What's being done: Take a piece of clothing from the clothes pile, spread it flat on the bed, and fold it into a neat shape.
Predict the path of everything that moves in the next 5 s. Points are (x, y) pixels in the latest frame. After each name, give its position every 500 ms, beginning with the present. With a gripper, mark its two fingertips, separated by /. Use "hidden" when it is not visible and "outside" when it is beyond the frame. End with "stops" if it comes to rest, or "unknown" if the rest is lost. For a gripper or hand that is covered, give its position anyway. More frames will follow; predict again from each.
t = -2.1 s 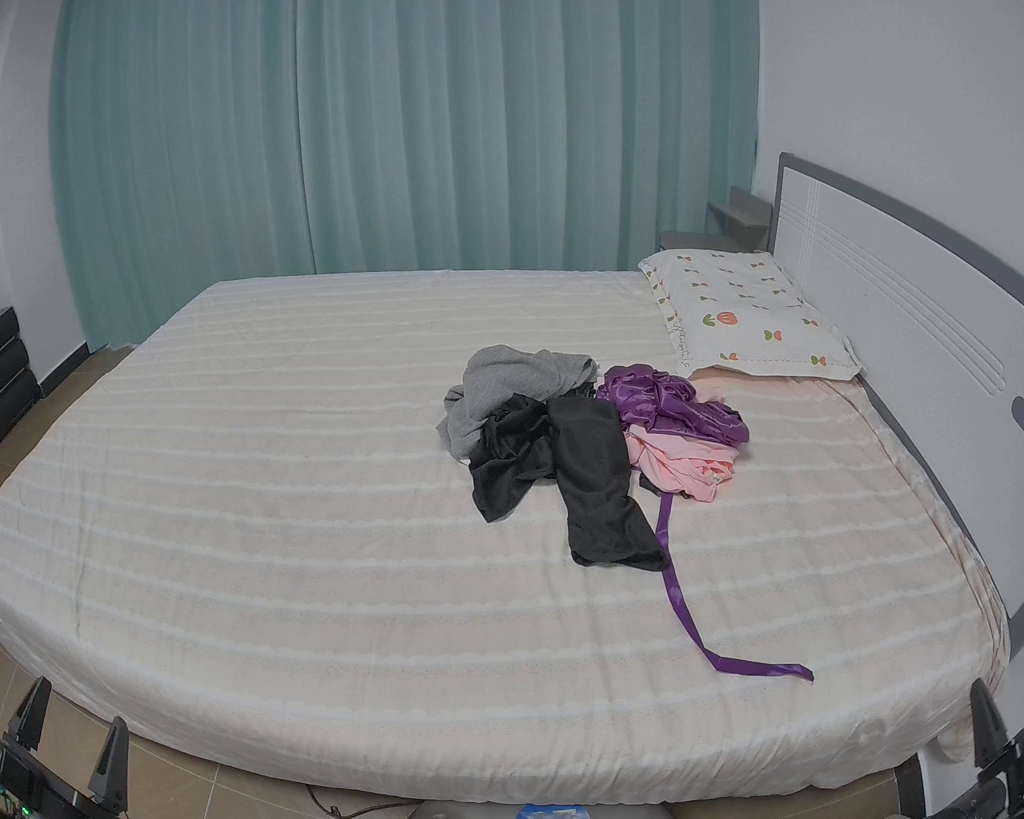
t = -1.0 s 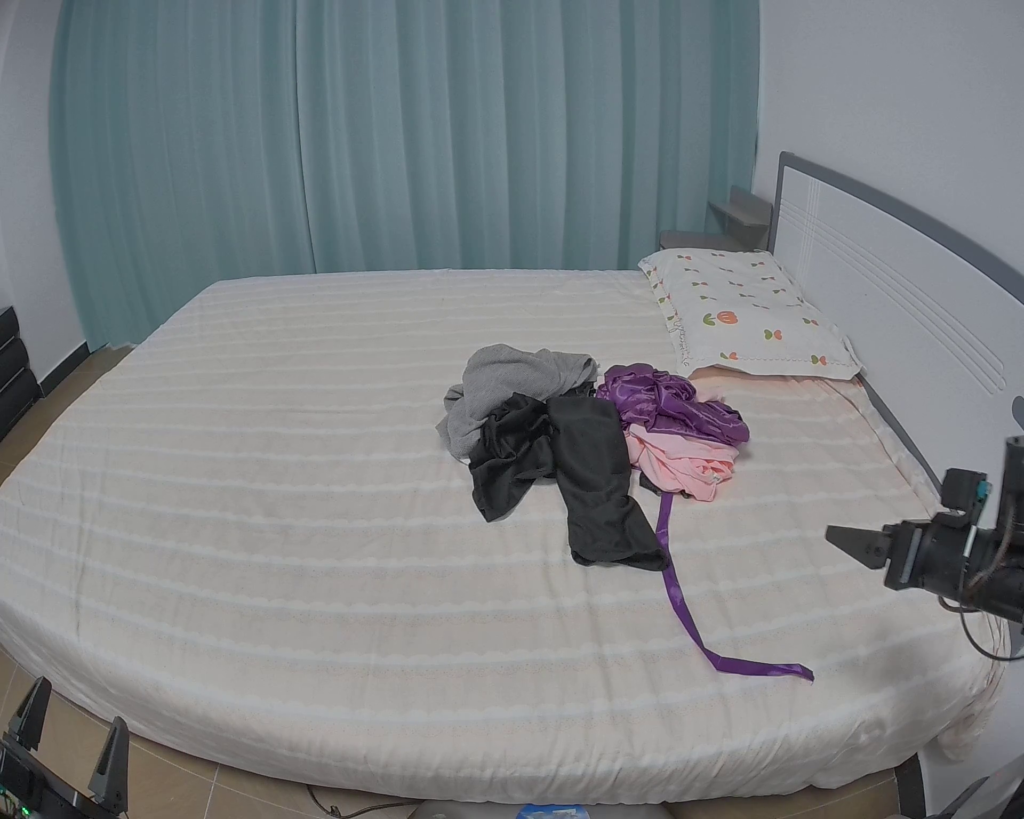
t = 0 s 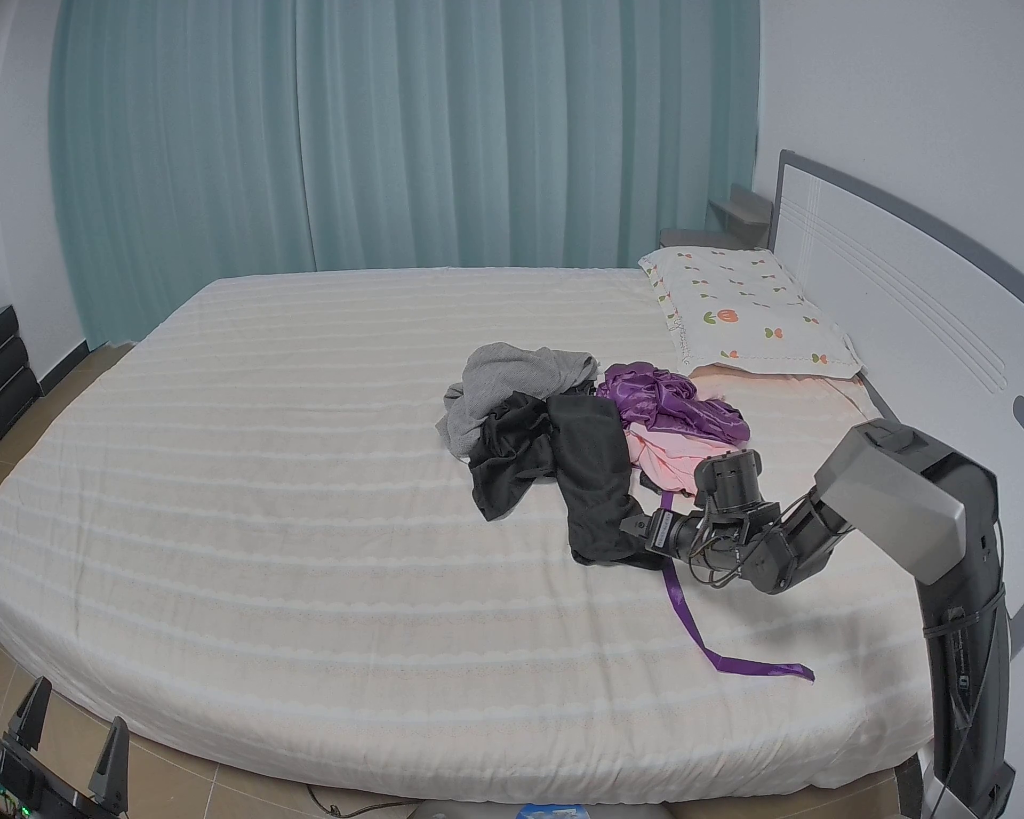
black T-shirt: (566, 472) (566, 472) (566, 470) (568, 471) (576, 486) (588, 504) (598, 508) (607, 503) (616, 497) stops
robot's left gripper: (49, 682)/(121, 721) (49, 682)/(121, 721) (49, 682)/(121, 721) (49, 681)/(121, 721) (50, 682)/(121, 721) (50, 681)/(122, 722) (9, 638)/(66, 672) (97, 587)/(165, 620) (256, 586)/(336, 613) (415, 582)/(494, 600) (477, 556)/(548, 564)
robot's right gripper: (626, 526)/(681, 545) (608, 540)/(662, 554) (627, 545)/(631, 547) (644, 539)/(648, 542) (669, 514)/(673, 518) (677, 453)/(681, 458) (694, 419)/(697, 424) (706, 398)/(709, 403) (718, 376)/(720, 381) (712, 368)/(715, 373) (712, 354)/(715, 359)

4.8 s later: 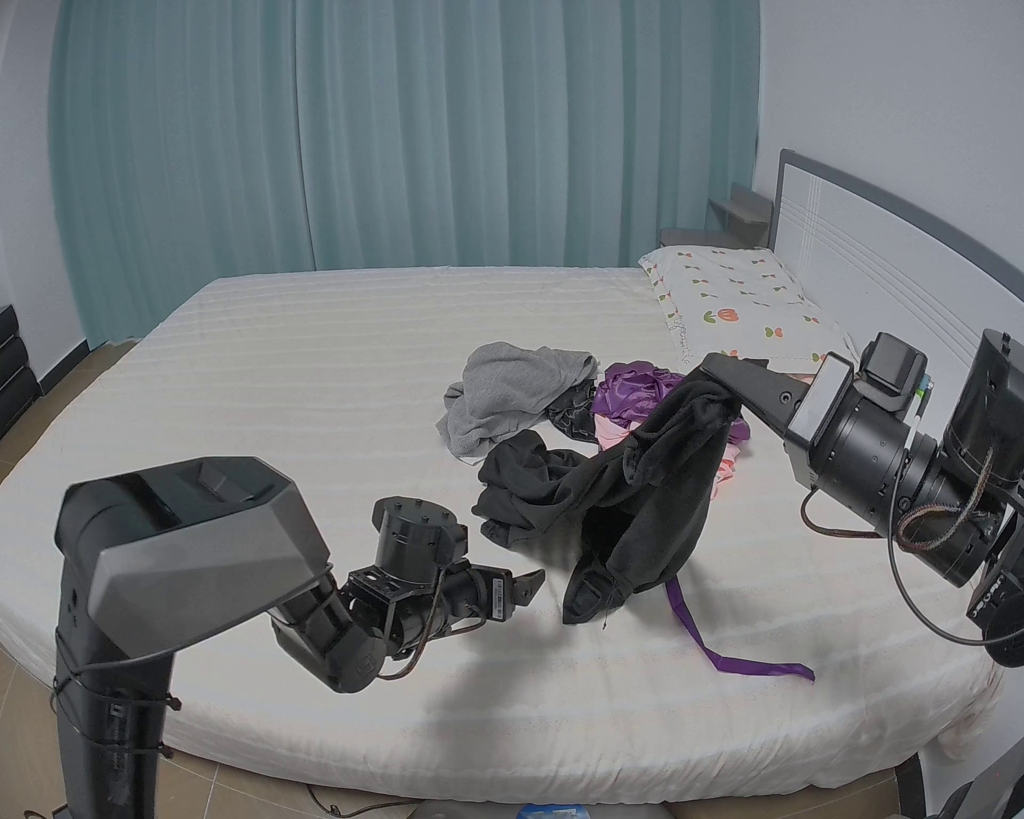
black T-shirt: (618, 494) (621, 491) (626, 497) (621, 501) (568, 464) (558, 522) (555, 534) (555, 525) (565, 523) (586, 525) (596, 531)
robot's left gripper: (462, 563)/(537, 574) (481, 536)/(548, 541) (482, 545)/(485, 544) (412, 467)/(416, 466) (328, 389)/(333, 386) (347, 482)/(351, 480) (359, 511)/(363, 508) (357, 509)/(361, 506) (352, 500)/(357, 497) (348, 497)/(352, 494) (340, 499)/(344, 497)
robot's right gripper: (709, 364)/(712, 369) (716, 352)/(719, 357) (733, 355)/(735, 360) (742, 345)/(745, 350) (744, 263)/(747, 269) (704, 373)/(708, 377) (700, 394)/(704, 397) (701, 395)/(705, 398) (704, 387)/(708, 391) (717, 377)/(722, 381) (714, 374)/(719, 377)

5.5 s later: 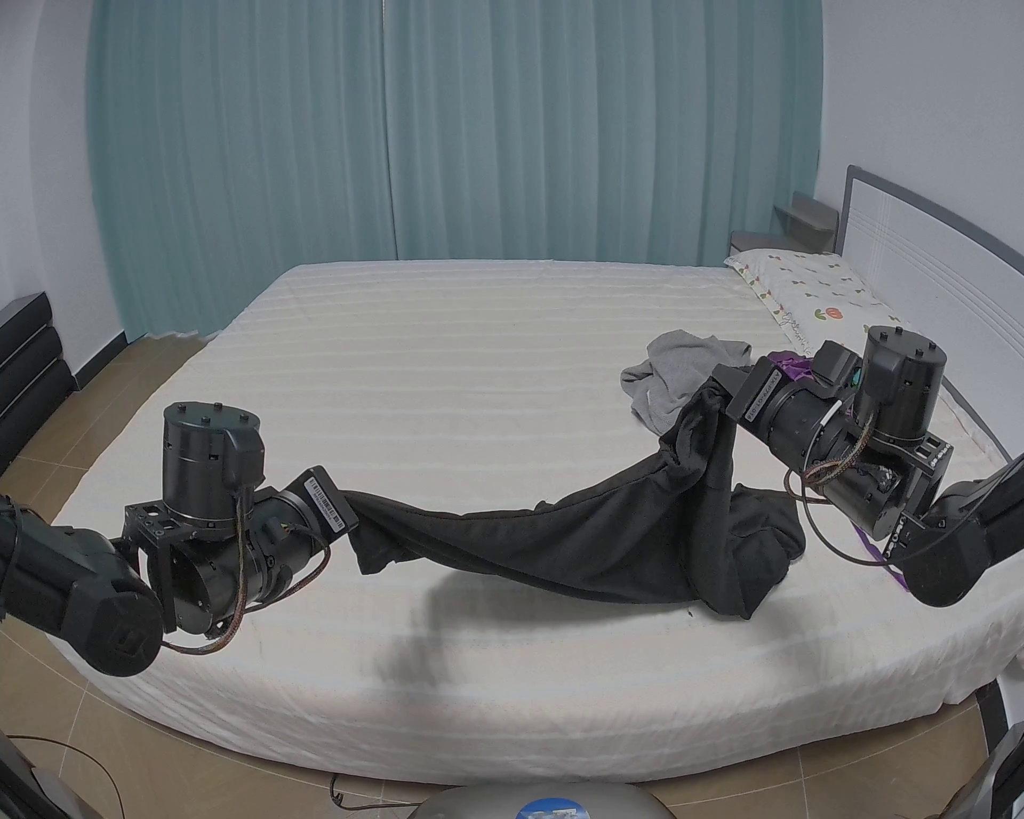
black T-shirt: (606, 537) (612, 544) (595, 512) (573, 470) (554, 479) (541, 510) (547, 571) (547, 598) stops
robot's left gripper: (339, 507)/(343, 504) (337, 520)/(341, 517) (310, 538)/(314, 535) (254, 463)/(257, 459) (277, 361)/(280, 356) (342, 369)/(345, 365) (386, 435)/(389, 432) (374, 500)/(424, 461) (350, 502)/(398, 456) (333, 580)/(380, 528) (335, 593)/(375, 536)
robot's right gripper: (718, 374)/(722, 378) (721, 385)/(725, 389) (762, 401)/(766, 405) (851, 237)/(853, 244) (796, 198)/(799, 204) (743, 267)/(747, 271) (701, 357)/(705, 360) (650, 408)/(701, 438) (667, 425)/(716, 455) (649, 508)/(705, 521) (631, 525)/(685, 533)

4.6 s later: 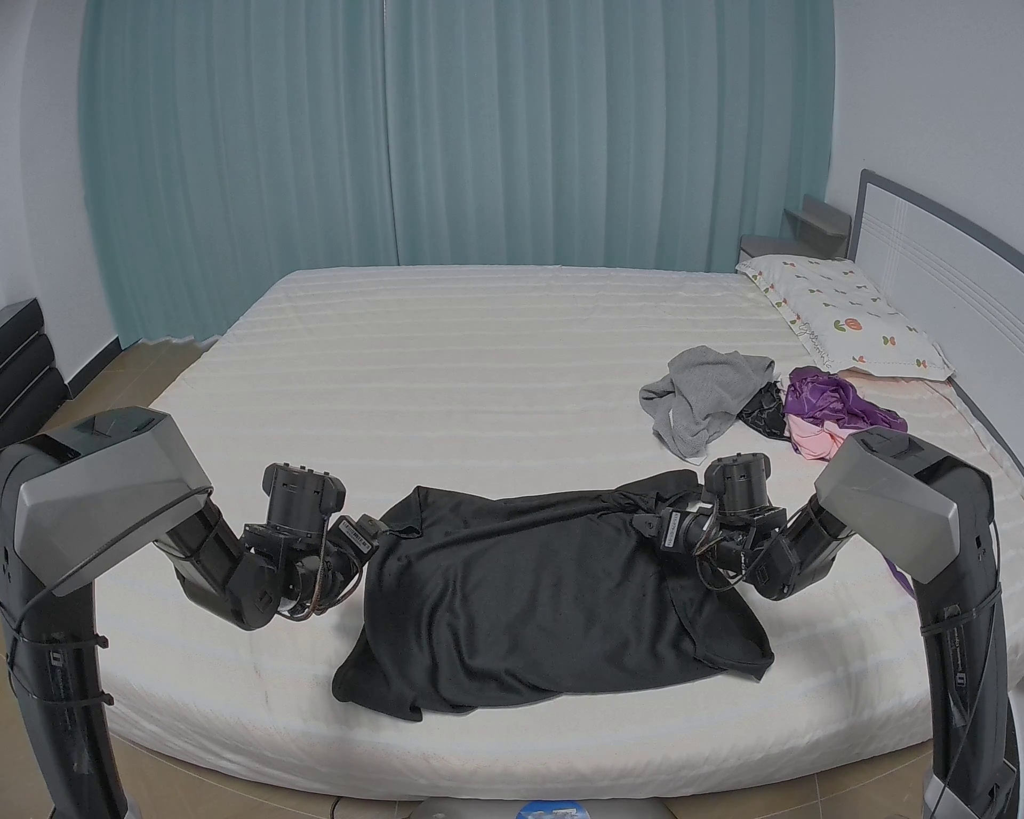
black T-shirt: (547, 598) (547, 598) (547, 598) (550, 596) (553, 594) (553, 588) (551, 580) (550, 573) (552, 573) (565, 576) (565, 576)
robot's left gripper: (335, 585)/(380, 531) (334, 595)/(374, 538) (332, 603)/(372, 546) (331, 607)/(372, 550) (328, 617)/(370, 561) (329, 643)/(373, 585) (329, 652)/(372, 594) (329, 654)/(372, 596) (328, 655)/(371, 597) stops
robot's right gripper: (641, 519)/(698, 530) (642, 523)/(680, 528) (699, 502)/(702, 503) (733, 490)/(740, 493) (712, 504)/(760, 528) (742, 542)/(784, 576) (709, 564)/(759, 590) (682, 586)/(738, 587) (727, 587)/(731, 587) (793, 566)/(799, 568) (774, 565)/(817, 592)

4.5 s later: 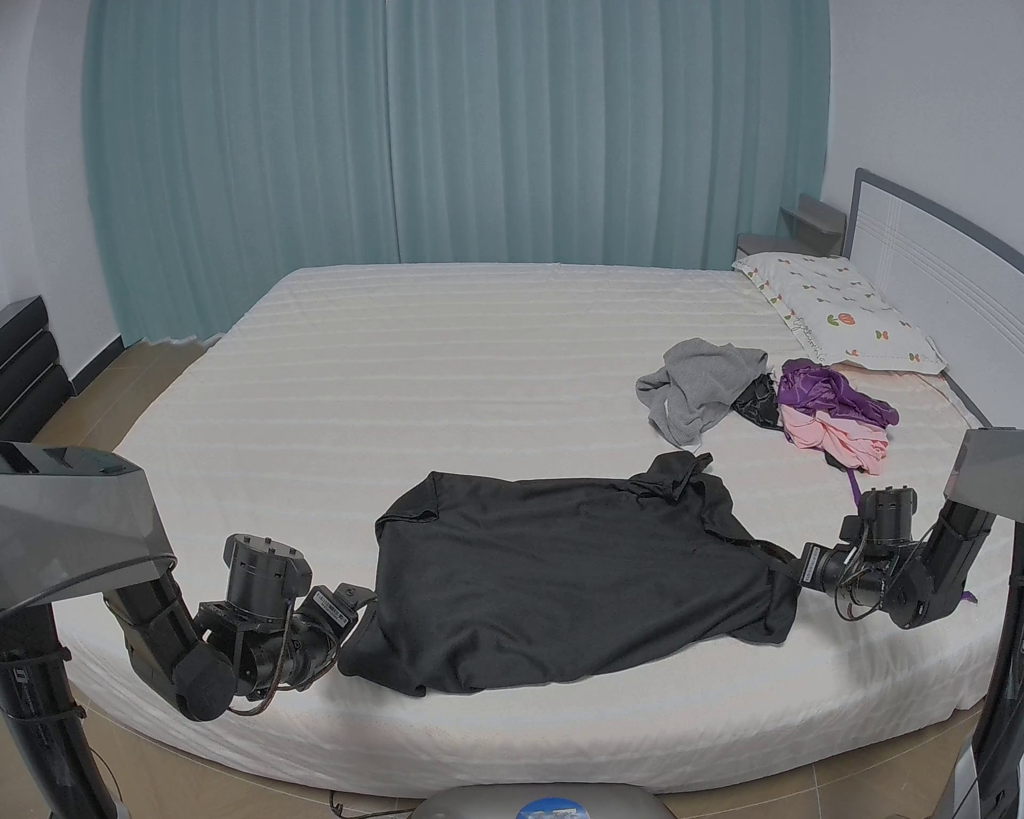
black T-shirt: (565, 576) (565, 576) (565, 576) (565, 576) (565, 575) (565, 562) (570, 534) stops
robot's left gripper: (328, 655)/(371, 598) (327, 660)/(372, 605) (329, 667)/(382, 622) (351, 653)/(376, 635) (346, 618)/(349, 615) (330, 583)/(333, 580) (318, 535)/(321, 531) (329, 538)/(332, 535) (329, 552)/(332, 549) stops
robot's right gripper: (793, 566)/(799, 568) (774, 565)/(817, 592) (777, 580)/(816, 611) (768, 598)/(808, 627) (748, 601)/(791, 628) (759, 581)/(762, 582) (750, 503)/(752, 505) (714, 492)/(746, 516) (722, 534)/(765, 561) (695, 558)/(741, 581) (699, 563)/(747, 584)

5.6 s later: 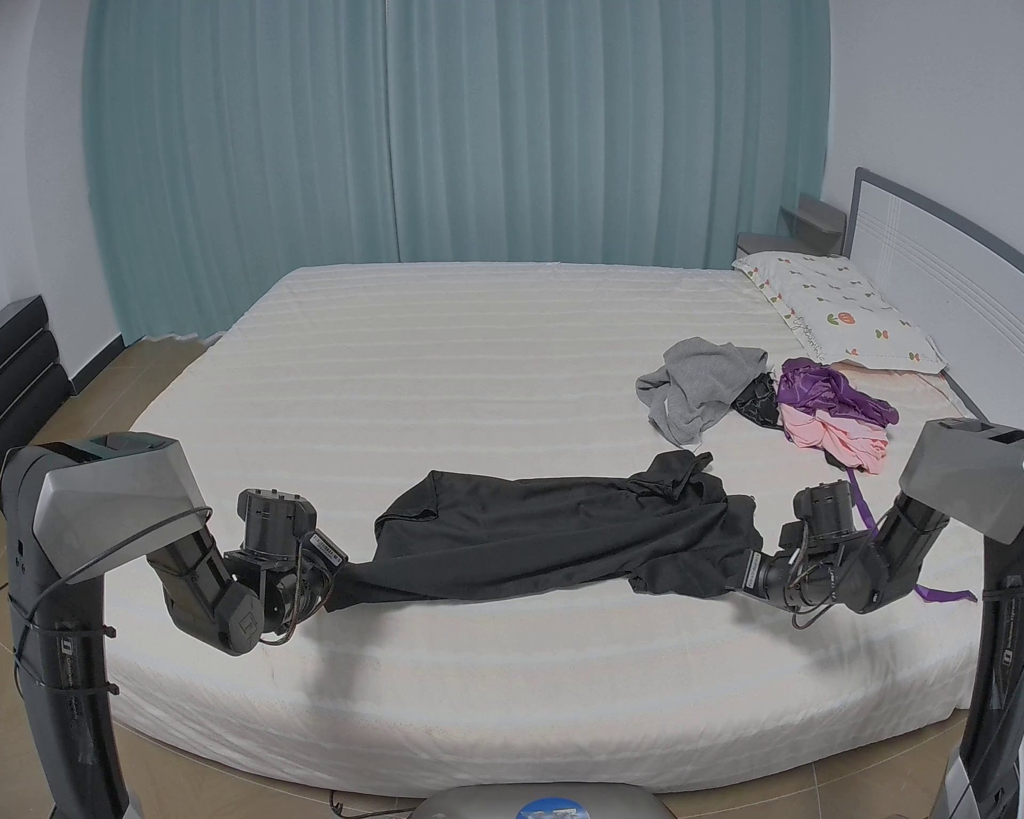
black T-shirt: (565, 539) (570, 568) (568, 598) (569, 622) (568, 627) (566, 627) (557, 630) (542, 638) (542, 643) stops
robot's left gripper: (323, 566)/(326, 563) (306, 582)/(309, 579) (297, 651)/(301, 649) (312, 701)/(317, 699) (295, 704)/(357, 671) (301, 680)/(359, 639) (303, 679)/(359, 636) (303, 672)/(356, 625) (311, 643)/(361, 593) (344, 589)/(392, 539) (356, 576)/(406, 534)
robot's right gripper: (730, 584)/(732, 585) (796, 615)/(799, 617) (826, 657)/(828, 658) (820, 690)/(823, 691) (791, 660)/(832, 676) (794, 606)/(828, 636) (791, 613)/(825, 642) (786, 626)/(820, 654) (781, 631)/(816, 659) (778, 635)/(814, 662) (776, 638)/(812, 665)

